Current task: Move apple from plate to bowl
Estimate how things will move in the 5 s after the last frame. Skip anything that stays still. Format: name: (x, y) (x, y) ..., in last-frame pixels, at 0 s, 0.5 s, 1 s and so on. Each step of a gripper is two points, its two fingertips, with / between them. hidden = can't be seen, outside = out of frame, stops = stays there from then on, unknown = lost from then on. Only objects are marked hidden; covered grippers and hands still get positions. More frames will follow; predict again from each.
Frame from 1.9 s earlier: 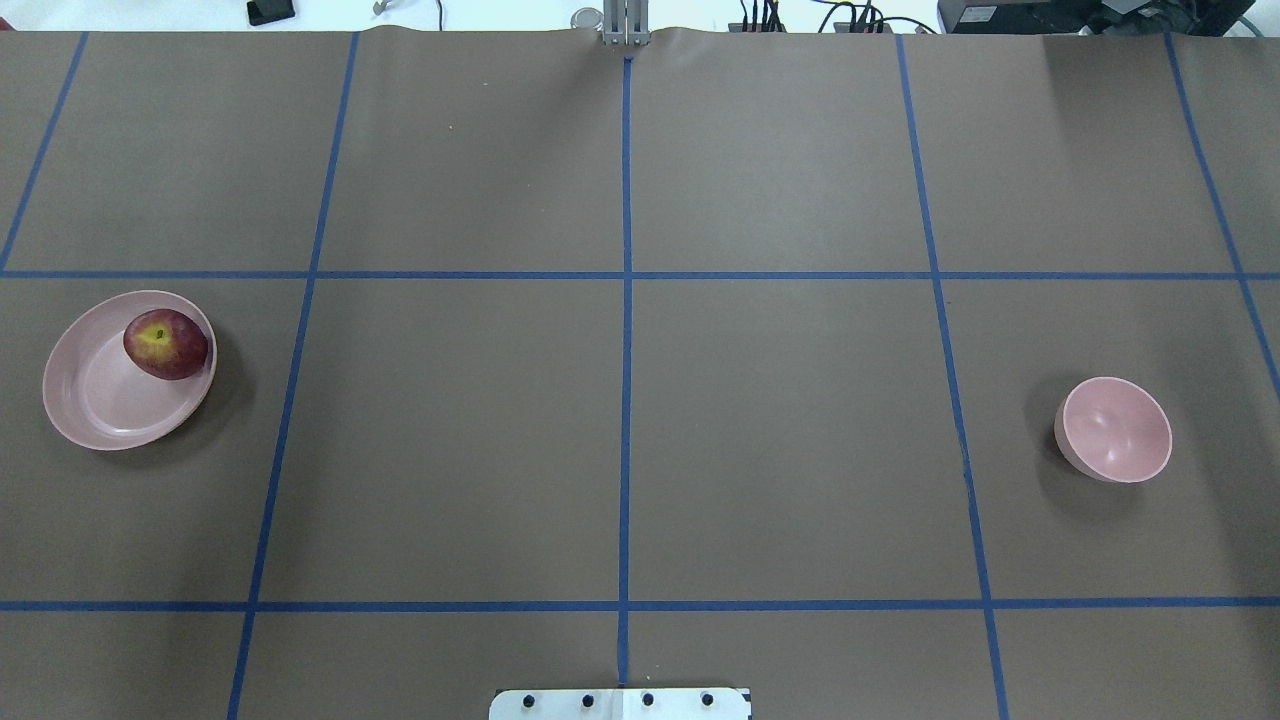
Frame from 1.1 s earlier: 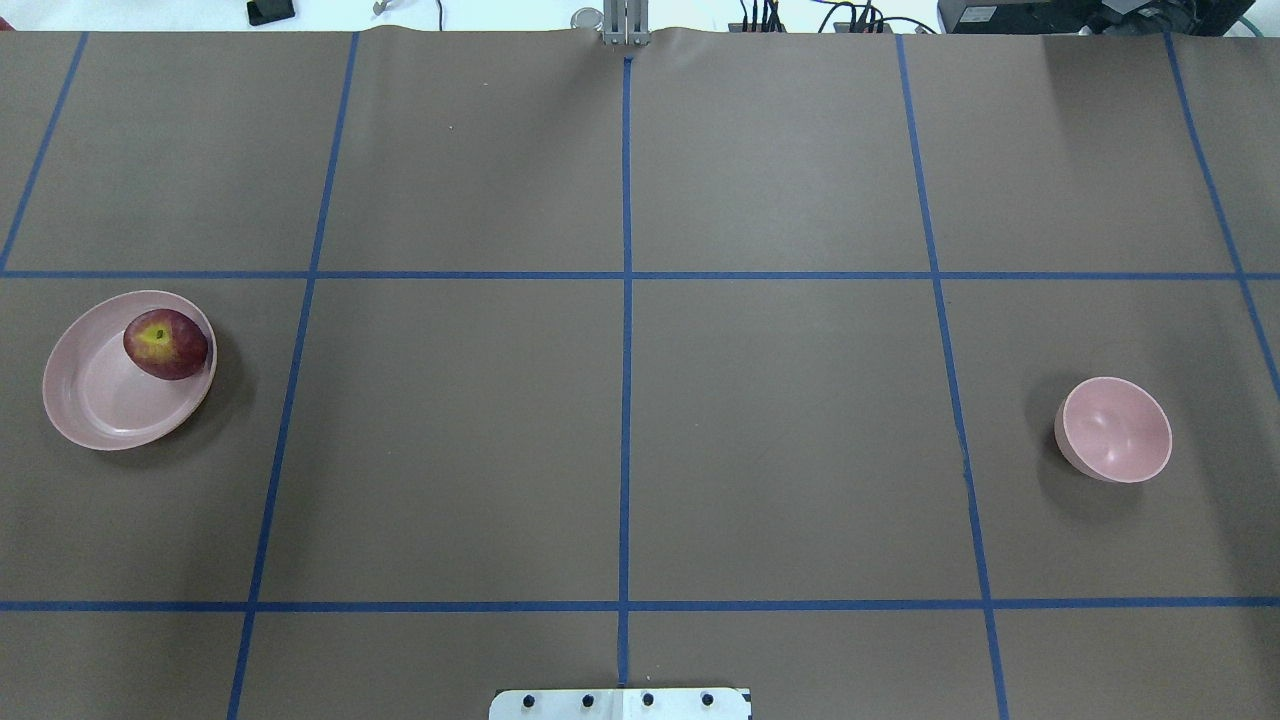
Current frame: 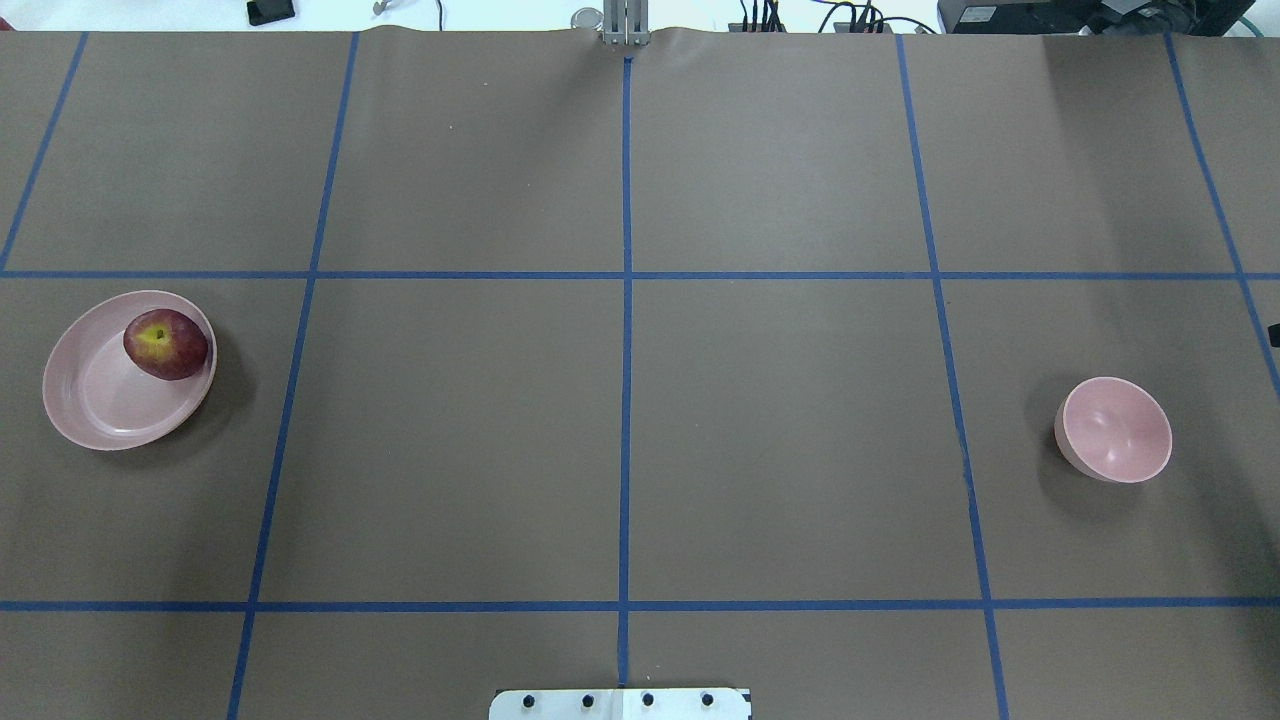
small pink bowl: (1112, 428) (1112, 428) (1101, 420) (1066, 397) (1031, 374) (932, 327) (771, 318) (657, 339) (614, 365) (611, 375) (608, 382)
robot's right gripper: (1255, 343)/outside (1154, 390)/(1219, 392) (1135, 427)/(1195, 424) (1127, 435)/(1149, 434) (1092, 412)/(1095, 412) (964, 323)/(967, 323) (808, 313)/(811, 314) (688, 365)/(691, 366) (649, 393)/(652, 393) (648, 401)/(656, 404) (645, 350)/(693, 367)

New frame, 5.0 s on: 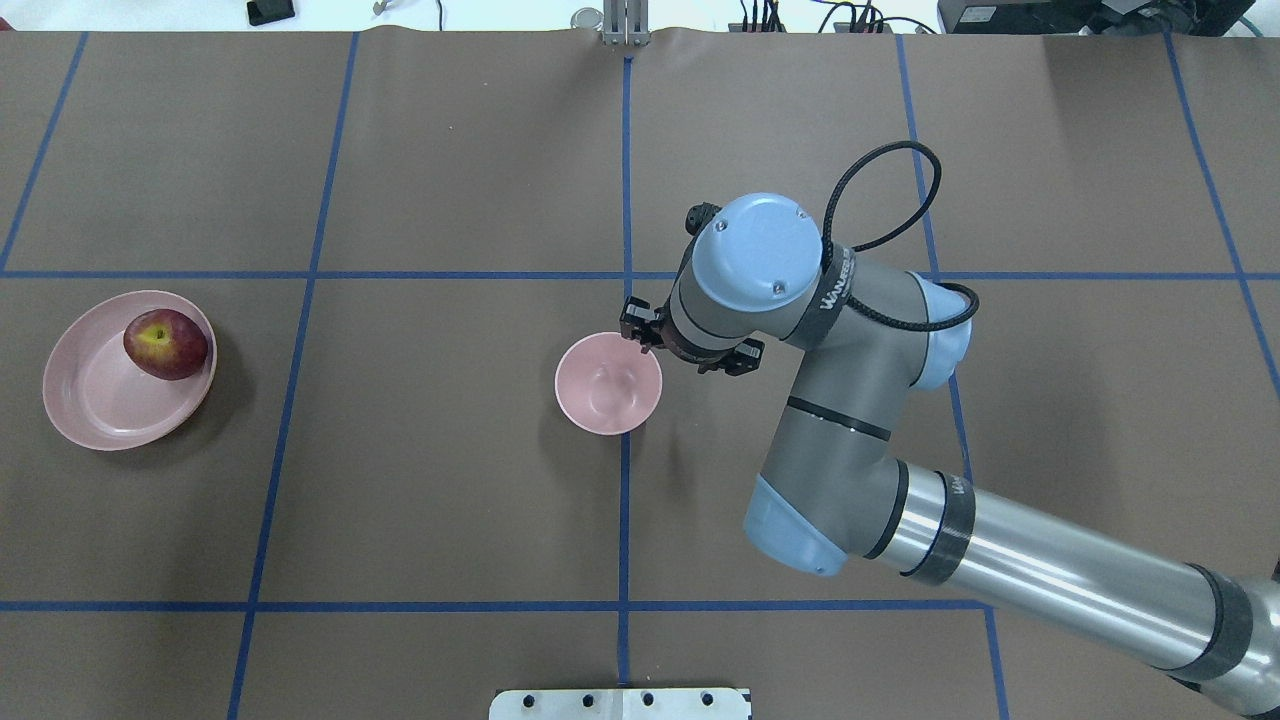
robot's left gripper: outside outside outside (37, 254)/(110, 269) (115, 281)/(188, 298) (126, 301)/(198, 320) (121, 308)/(192, 328) (122, 312)/(193, 331) (125, 315)/(195, 334) (131, 326)/(200, 342) (134, 330)/(201, 345)
robot's right gripper: (645, 350)/(693, 367) (747, 244)/(825, 265) (946, 214)/(1023, 214) (1216, 249)/outside outside outside stops

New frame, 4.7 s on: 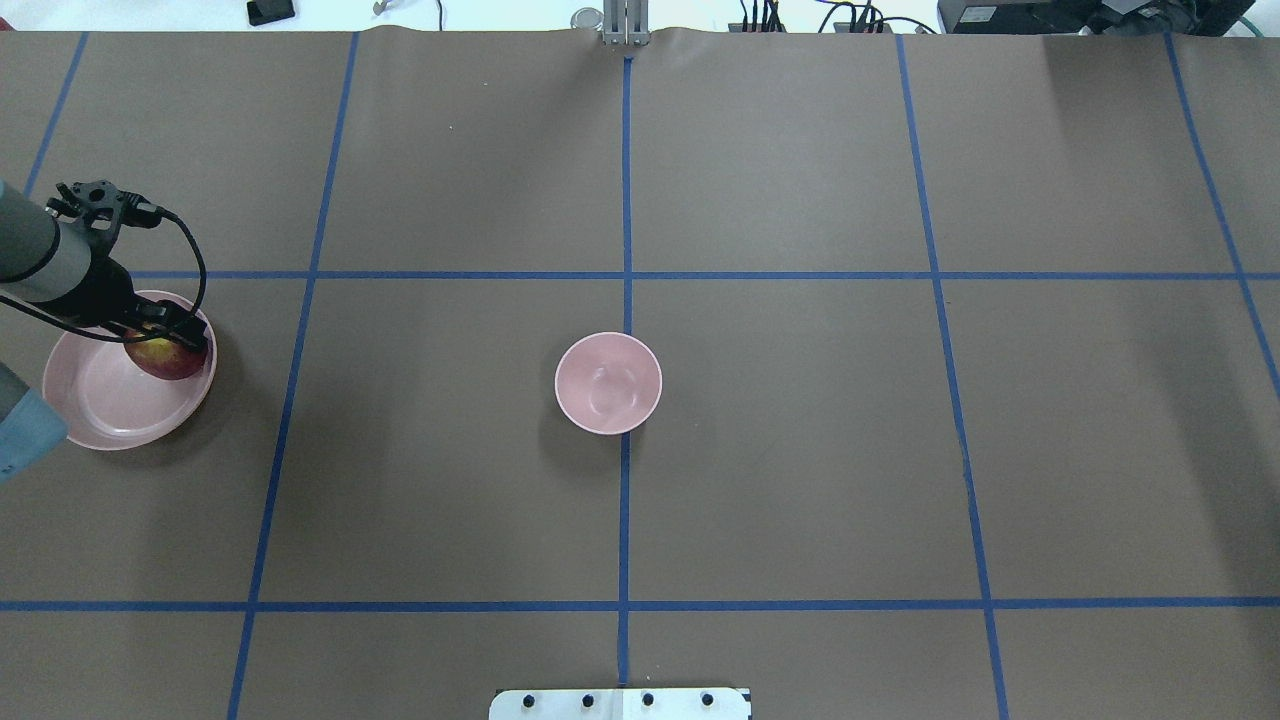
red apple: (166, 344) (164, 347) (165, 349) (261, 331) (490, 346) (598, 364) (608, 381) stops
robot's left gripper: (132, 329)/(200, 345) (138, 330)/(203, 344) (148, 338)/(204, 349) (232, 315)/(300, 321) (463, 341)/(535, 334) (564, 357)/(631, 350) (577, 374)/(641, 369) (578, 376)/(642, 371) (577, 371)/(652, 365) (518, 347)/(596, 342) (277, 306)/(357, 320)

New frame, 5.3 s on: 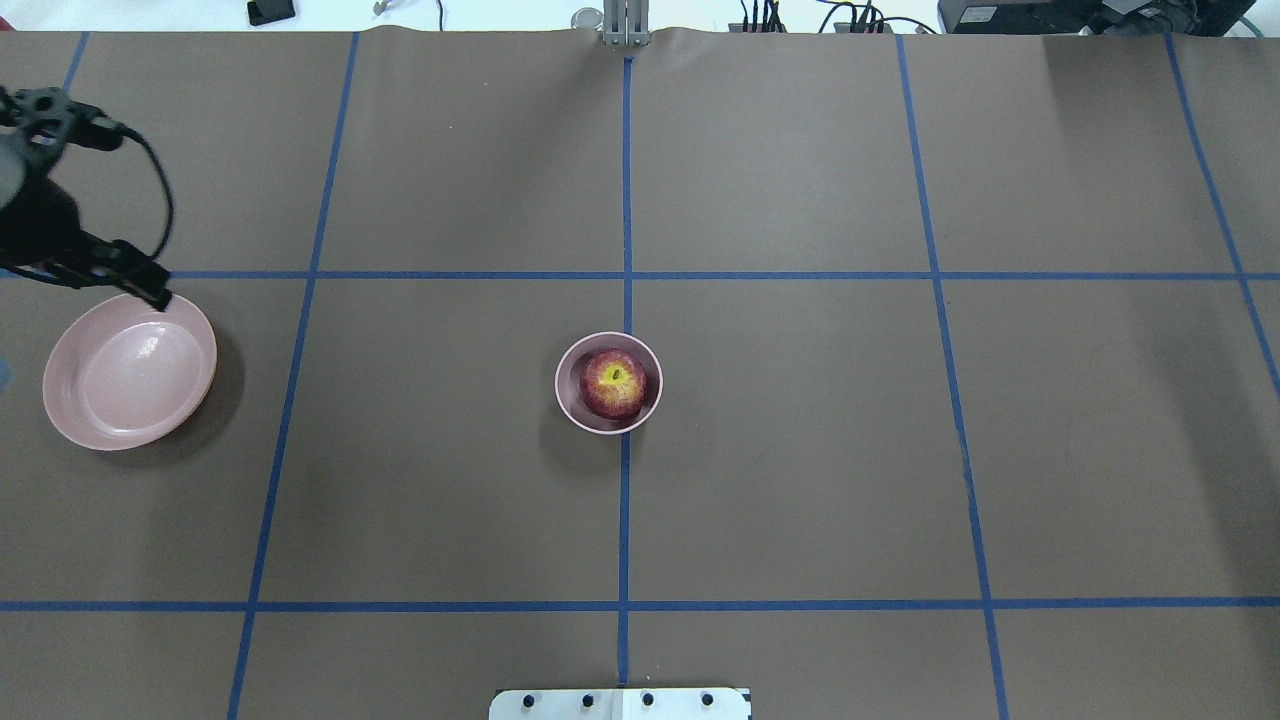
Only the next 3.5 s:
robot's left gripper: (83, 279)/(162, 301) outside outside outside outside outside stops

